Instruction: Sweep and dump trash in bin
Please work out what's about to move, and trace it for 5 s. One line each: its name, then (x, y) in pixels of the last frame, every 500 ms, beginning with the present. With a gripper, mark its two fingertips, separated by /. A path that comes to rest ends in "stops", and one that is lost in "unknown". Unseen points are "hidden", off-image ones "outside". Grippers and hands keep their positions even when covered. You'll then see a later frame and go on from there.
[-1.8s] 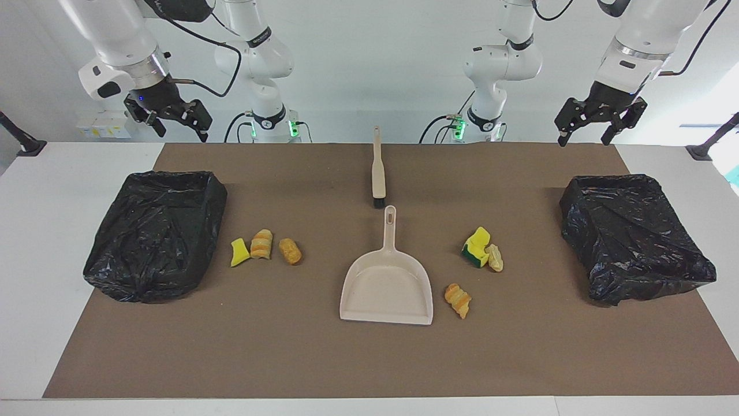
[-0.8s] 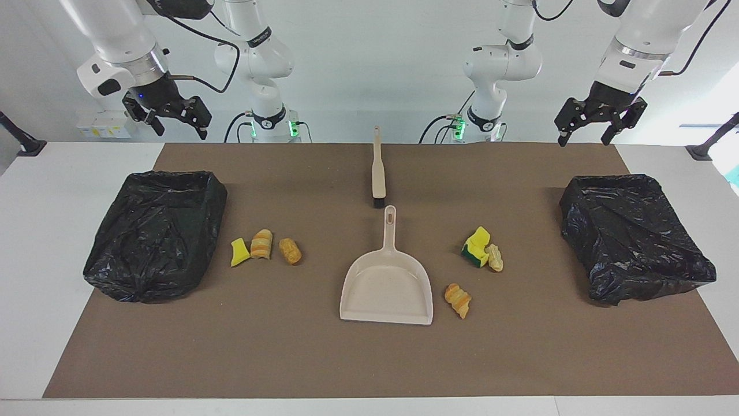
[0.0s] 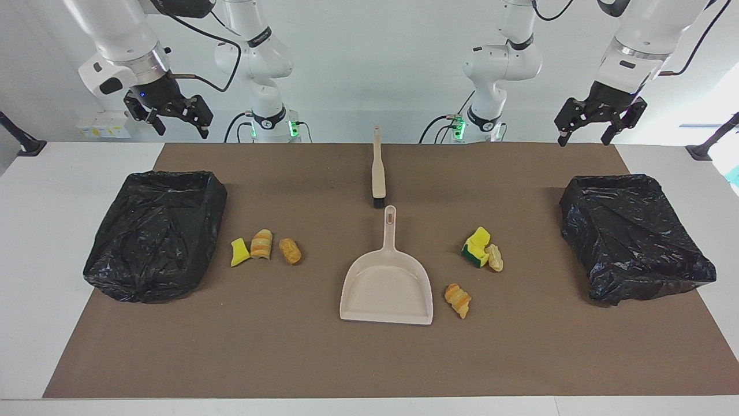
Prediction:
robot's right gripper: (164, 132)/(204, 136) (164, 132)/(204, 136) (164, 132)/(204, 136) (164, 132)/(204, 136) (166, 132)/(205, 136) (180, 138)/(221, 139) (241, 164)/(280, 164) (310, 200)/(347, 202) (350, 230)/(385, 230) (370, 242)/(404, 241) (374, 242)/(396, 243)

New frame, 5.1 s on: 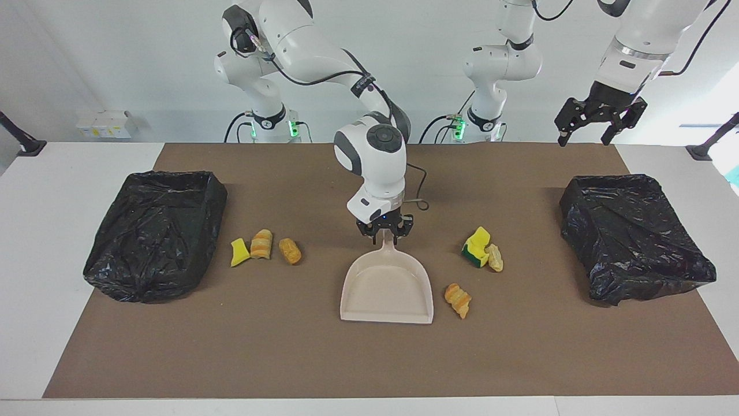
beige dustpan: (387, 280) (388, 279) (388, 278) (386, 274) (385, 274) (362, 270) (339, 266) (329, 251) (326, 246) stops
robot's left gripper: (566, 143)/(606, 141) (566, 143)/(606, 141) (566, 143)/(606, 141) (566, 143)/(606, 141) (566, 143)/(606, 141) (566, 143)/(606, 141) (565, 143)/(605, 141) (533, 140)/(572, 139) (435, 139)/(469, 137) (383, 145)/(412, 145) (365, 154)/(391, 155)
robot's right gripper: (375, 242)/(394, 243) (373, 239)/(392, 239) (375, 230)/(393, 231) (377, 225)/(388, 225) (377, 223)/(388, 224) (340, 215)/(352, 214) (294, 218)/(305, 211) (270, 221)/(277, 212) (262, 229)/(267, 219) (268, 232)/(272, 221) (271, 234)/(274, 224)

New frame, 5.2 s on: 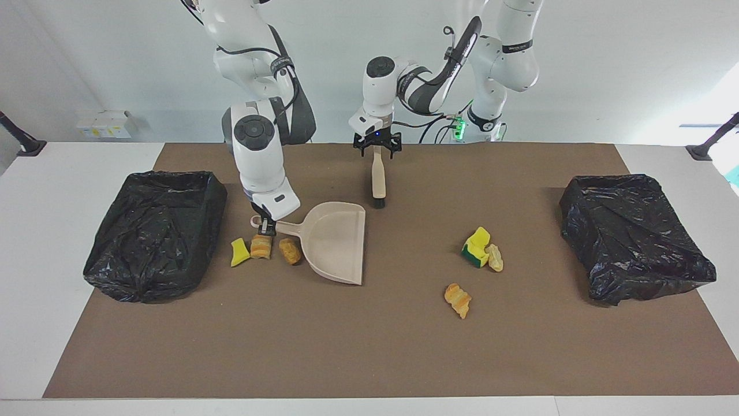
beige dustpan: (324, 240) (324, 240) (324, 240) (326, 239) (332, 237) (342, 239) (348, 237) (354, 237) stops
beige hand brush: (378, 172) (378, 172) (381, 172) (400, 175) (451, 190) (511, 221) (520, 236) (492, 231) (442, 225) (414, 220) (439, 231)
yellow-green sponge piece: (475, 253) (475, 253) (475, 253) (475, 253) (475, 253) (475, 253) (475, 253) (462, 252) (412, 245) (374, 234) (366, 231)
yellow sponge piece: (479, 238) (479, 238) (479, 238) (479, 238) (479, 238) (479, 238) (479, 238) (467, 237) (420, 232) (386, 222) (376, 218)
pale bread piece: (494, 258) (494, 258) (494, 258) (494, 258) (494, 258) (494, 258) (494, 258) (481, 257) (431, 250) (392, 241) (383, 237)
robot's left gripper: (363, 156)/(389, 158) (364, 154)/(390, 156) (379, 152)/(386, 152) (385, 151)/(393, 151) (442, 158)/(451, 158) (508, 198)/(517, 198) (508, 210)/(516, 209) (478, 210)/(486, 209) (431, 202)/(438, 202) (396, 189)/(404, 190) (419, 198)/(428, 198)
robot's right gripper: (272, 235)/(275, 225) (272, 234)/(274, 224) (272, 234)/(274, 223) (272, 233)/(275, 223) (284, 234)/(285, 224) (291, 238)/(292, 228) (296, 236)/(297, 227) (306, 232)/(308, 223) stops

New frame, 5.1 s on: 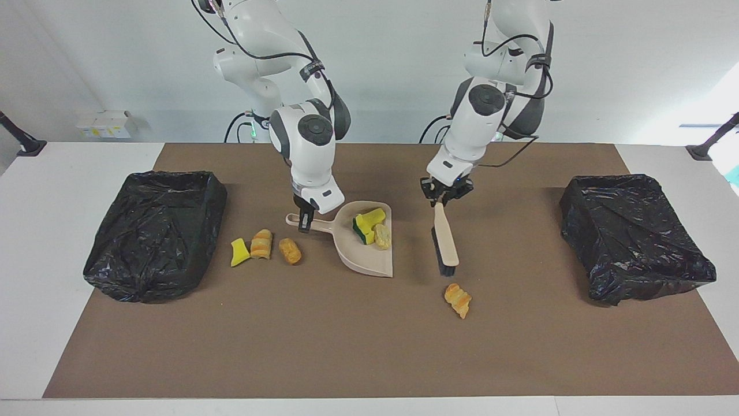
beige dustpan: (354, 237) (354, 237) (354, 237) (354, 237) (354, 237) (343, 241) (315, 234) (261, 220) (194, 209) (136, 201) (112, 202)
beige hand brush: (443, 233) (494, 271) (481, 283) (437, 259) (399, 226) (412, 208) (423, 189) (401, 186) (393, 189) stops
yellow-green sponge piece: (364, 230) (364, 230) (364, 230) (360, 228) (350, 224) (338, 228) (310, 221) (254, 205) (190, 192) (134, 183) (113, 184)
yellow sponge piece: (374, 217) (374, 217) (374, 217) (372, 216) (367, 213) (358, 219) (332, 210) (282, 196) (220, 185) (166, 178) (145, 182)
pale bread piece: (381, 236) (381, 236) (381, 236) (378, 233) (368, 228) (356, 234) (330, 227) (276, 213) (211, 201) (154, 194) (133, 198)
golden croissant: (457, 300) (457, 300) (457, 300) (416, 275) (377, 246) (365, 254) (340, 249) (287, 236) (219, 225) (159, 219) (134, 224)
robot's left gripper: (435, 206)/(443, 206) (487, 241)/(497, 241) (477, 253)/(486, 254) (438, 231)/(447, 233) (400, 197)/(409, 199) (407, 187)/(415, 189) (422, 155)/(431, 155) (394, 163)/(402, 163) (382, 169)/(389, 169) (382, 171)/(389, 171) (377, 174)/(399, 172)
robot's right gripper: (305, 232)/(307, 223) (305, 232)/(307, 223) (305, 232)/(307, 223) (305, 232)/(307, 223) (305, 232)/(307, 223) (295, 234)/(297, 225) (264, 229)/(267, 219) (198, 212)/(203, 201) (129, 193)/(136, 183) (50, 179)/(59, 170) (30, 169)/(40, 160)

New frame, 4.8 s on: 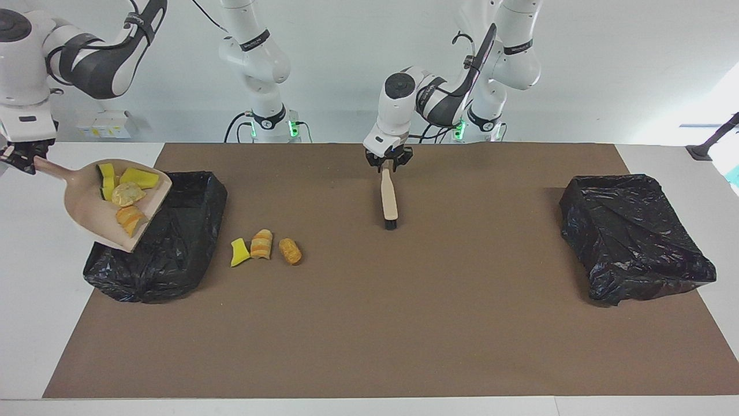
beige dustpan: (109, 200) (117, 206) (106, 204) (95, 202) (89, 199) (85, 194) (123, 201) (173, 217) (221, 236) (283, 259) (342, 282)
yellow-green sponge piece: (106, 181) (125, 188) (125, 191) (131, 198) (147, 207) (154, 223) hidden hidden (155, 226) stops
yellow sponge piece: (140, 179) (153, 187) (149, 189) (149, 194) (156, 201) (148, 211) hidden hidden (147, 213) stops
pale bread piece: (127, 194) (142, 204) (173, 216) (184, 218) (184, 218) (184, 218) (184, 218) hidden hidden (184, 218) (184, 218)
golden croissant: (129, 220) (142, 231) (173, 241) (179, 242) (179, 242) (179, 242) (179, 242) hidden hidden (179, 242) (179, 242)
robot's left gripper: (379, 172)/(392, 171) (390, 187)/(418, 183) (439, 185)/(468, 182) (491, 184)/(522, 184) (534, 158)/(569, 159) (555, 135)/(592, 135) (556, 129)/(593, 128) stops
robot's right gripper: (29, 171)/(39, 162) (45, 168)/(56, 160) (37, 164)/(48, 156) (23, 162)/(34, 154) (14, 154)/(24, 146) (8, 150)/(16, 141) (42, 160)/(52, 152) (124, 167)/(138, 161) (199, 177)/(212, 175) (278, 200)/(290, 199) (345, 228)/(357, 228)

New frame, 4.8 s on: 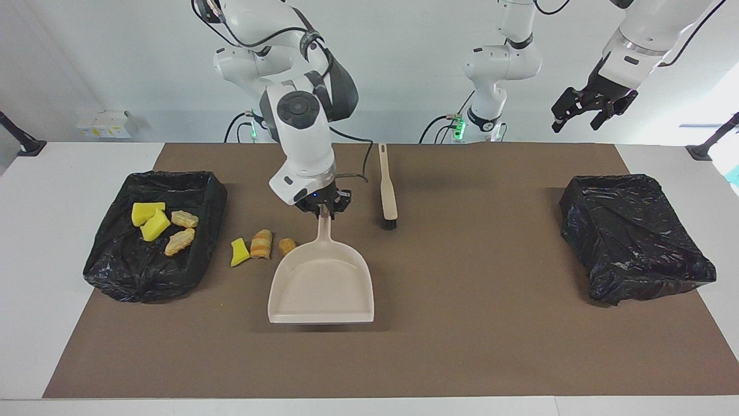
beige dustpan: (322, 275) (376, 295) (388, 297) stops
beige hand brush: (388, 191) (388, 191) hidden (388, 191) (388, 191) (388, 191) (388, 191) (388, 191) (388, 191) (387, 190) (369, 185)
robot's left gripper: (559, 129)/(595, 126) (560, 129)/(595, 126) (559, 128)/(594, 125) (557, 128)/(593, 125) (557, 130)/(593, 127) (554, 150)/(591, 147) (500, 195)/(534, 191) (438, 211)/(472, 209) (387, 227)/(419, 227) (371, 236)/(402, 237) (377, 239)/(394, 240)
robot's right gripper: (321, 218)/(333, 218) (370, 240)/(382, 240) (374, 242)/(393, 241) (356, 244)/(389, 244) (348, 203)/(380, 203) (358, 167)/(388, 168) (366, 157)/(392, 158) (371, 157)/(391, 158) (376, 162)/(390, 162) (382, 163)/(390, 163) (369, 155)/(377, 155)

